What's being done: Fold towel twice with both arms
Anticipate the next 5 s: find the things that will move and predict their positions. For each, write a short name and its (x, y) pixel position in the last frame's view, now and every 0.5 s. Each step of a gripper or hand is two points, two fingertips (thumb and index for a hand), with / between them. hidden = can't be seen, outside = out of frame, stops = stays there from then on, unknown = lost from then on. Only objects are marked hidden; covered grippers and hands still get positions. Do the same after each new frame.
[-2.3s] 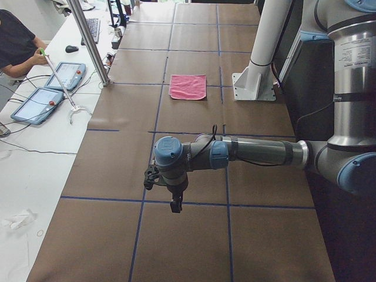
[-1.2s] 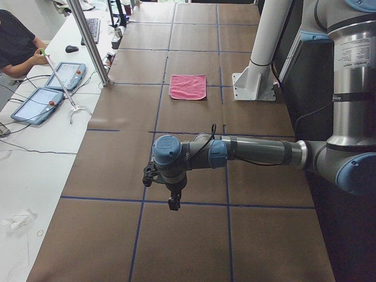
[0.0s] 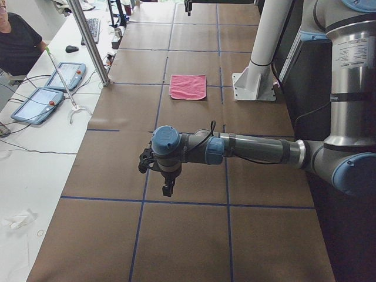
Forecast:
clear water bottle: hidden hidden hidden (15, 48) (19, 41) (23, 35) hidden hidden hidden hidden (19, 20)
human hand on the left: (5, 13)/(2, 9) (7, 16)/(4, 13) (7, 24)/(7, 24) (8, 31)/(10, 35) (15, 35)/(20, 36) (24, 39)/(30, 36) (30, 43)/(35, 43) (35, 48)/(40, 50) (39, 51)/(43, 54) stops
human hand on the right: (43, 48)/(46, 50) (42, 48)/(46, 49) (37, 47)/(40, 52) (31, 47)/(34, 54) (29, 42)/(28, 45) (27, 34)/(21, 31) (20, 23)/(14, 21) (13, 12)/(7, 10) (9, 6)/(2, 4) (8, 8)/(2, 5) (8, 10)/(2, 7)
robot's left gripper: (170, 190)/(175, 169) (165, 167)/(169, 149) (170, 139)/(170, 124) (175, 119)/(171, 106) (178, 114)/(174, 101) (179, 111)/(174, 99) (179, 111)/(175, 98) (181, 109)/(177, 97) (193, 103)/(187, 91) (205, 103)/(199, 94) (207, 101)/(203, 95)
robot's right gripper: (188, 19)/(185, 16) (188, 35)/(188, 32) (195, 53)/(197, 50) (199, 68)/(201, 63) (198, 74)/(202, 69) (202, 79)/(205, 73) (202, 78)/(205, 74) (203, 76)/(203, 76) stops

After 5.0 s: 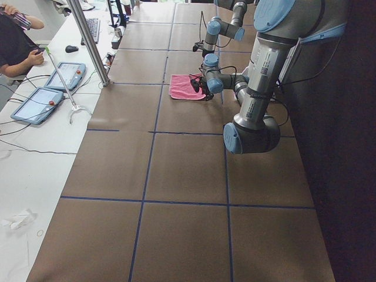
clear water bottle: (19, 20) (27, 35) (33, 46) (31, 44) (24, 40) (20, 38) hidden hidden hidden hidden hidden
human hand on the left: (39, 51)/(43, 53) (31, 40)/(38, 41) (26, 34)/(34, 34) (25, 37)/(34, 37) (24, 42)/(33, 42) (22, 45)/(32, 45) outside outside (6, 106)/(4, 112) (20, 81)/(21, 85) (36, 55)/(40, 58)
human hand on the right: (8, 10)/(2, 7) (23, 28)/(19, 25) (34, 40)/(30, 37) (32, 40)/(28, 37) (27, 39)/(22, 36) (28, 41)/(25, 39) (43, 48)/(47, 50) stops
robot's left gripper: (207, 101)/(203, 95) (206, 100)/(204, 96) (205, 97)/(205, 97) (205, 93)/(205, 93) (204, 89)/(204, 89) (191, 87)/(191, 87) (180, 90)/(180, 90) (176, 91)/(176, 91) (174, 91)/(174, 91) (179, 92)/(174, 84) (188, 94)/(181, 87)
robot's right gripper: (203, 73)/(203, 73) (203, 73)/(203, 73) (203, 73)/(203, 73) (204, 70)/(204, 70) (203, 66)/(203, 66) (190, 65)/(190, 65) (180, 68)/(180, 67) (178, 69)/(178, 69) (175, 70)/(177, 68) (172, 67)/(178, 62) (170, 63)/(176, 57)

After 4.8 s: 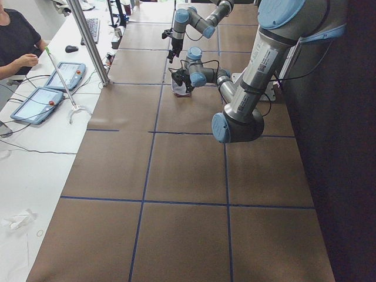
human hand on the left: (34, 55)/(38, 58) (39, 53)/(44, 56) (43, 52)/(48, 55) stops
robot's left gripper: (185, 92)/(179, 85) (190, 96)/(183, 89) (193, 97)/(187, 90) (193, 97)/(187, 91) (191, 96)/(187, 92) (188, 94)/(188, 94) (185, 94)/(185, 94) (181, 89)/(181, 89) (186, 75)/(186, 74) (184, 69)/(184, 69) (183, 69)/(182, 61)
robot's right gripper: (171, 64)/(177, 58) (171, 62)/(176, 56) (171, 61)/(177, 56) (171, 61)/(177, 55) (171, 61)/(177, 56) (172, 62)/(177, 56) (172, 61)/(178, 56) (172, 55)/(178, 49) (172, 48)/(178, 43) (174, 46)/(180, 41) (175, 44)/(181, 40)

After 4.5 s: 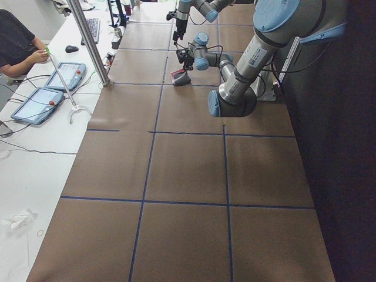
robot's left gripper: (184, 69)/(184, 69) (183, 69)/(182, 61) (178, 69)/(176, 56) (169, 90)/(169, 77) (154, 126)/(156, 111) (152, 162)/(159, 145) (155, 191)/(164, 172) (172, 208)/(177, 186) (180, 205)/(182, 183) (179, 203)/(182, 181) (178, 200)/(182, 179)
robot's right gripper: (174, 46)/(180, 41) (175, 44)/(181, 40) (174, 36)/(179, 31) (175, 28)/(179, 23) (180, 16)/(182, 12) (186, 8)/(187, 3) (190, 4)/outside stops

